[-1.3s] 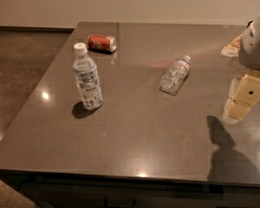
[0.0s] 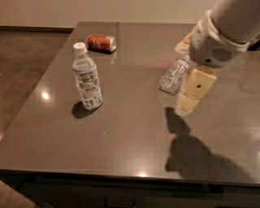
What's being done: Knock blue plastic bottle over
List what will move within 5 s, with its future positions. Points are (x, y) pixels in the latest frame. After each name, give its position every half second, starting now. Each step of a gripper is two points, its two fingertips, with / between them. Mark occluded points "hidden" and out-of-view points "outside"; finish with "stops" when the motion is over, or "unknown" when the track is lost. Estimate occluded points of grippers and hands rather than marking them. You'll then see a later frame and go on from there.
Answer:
blue-labeled plastic bottle with white cap: (87, 79) (87, 79) (87, 79) (87, 79) (87, 79) (87, 79) (86, 79) (93, 64) (107, 61) (123, 68) (132, 81)
robot gripper with beige fingers: (181, 113)/(176, 50) (148, 113)/(146, 51) (111, 108)/(114, 54) (90, 104)/(100, 55) (74, 100)/(86, 56) (73, 93)/(83, 63) (72, 86)/(80, 70) (80, 72)/(87, 57) (96, 70)/(102, 56) (115, 79)/(117, 64) (125, 92)/(126, 76)

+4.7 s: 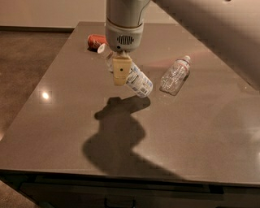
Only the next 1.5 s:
blue-labeled plastic bottle with white cap: (128, 73) (133, 82) (135, 87) (137, 91)
robot gripper with beige fingers: (119, 84)/(121, 69) (125, 94)/(126, 78) (126, 100)/(127, 84) (126, 105)/(127, 89)

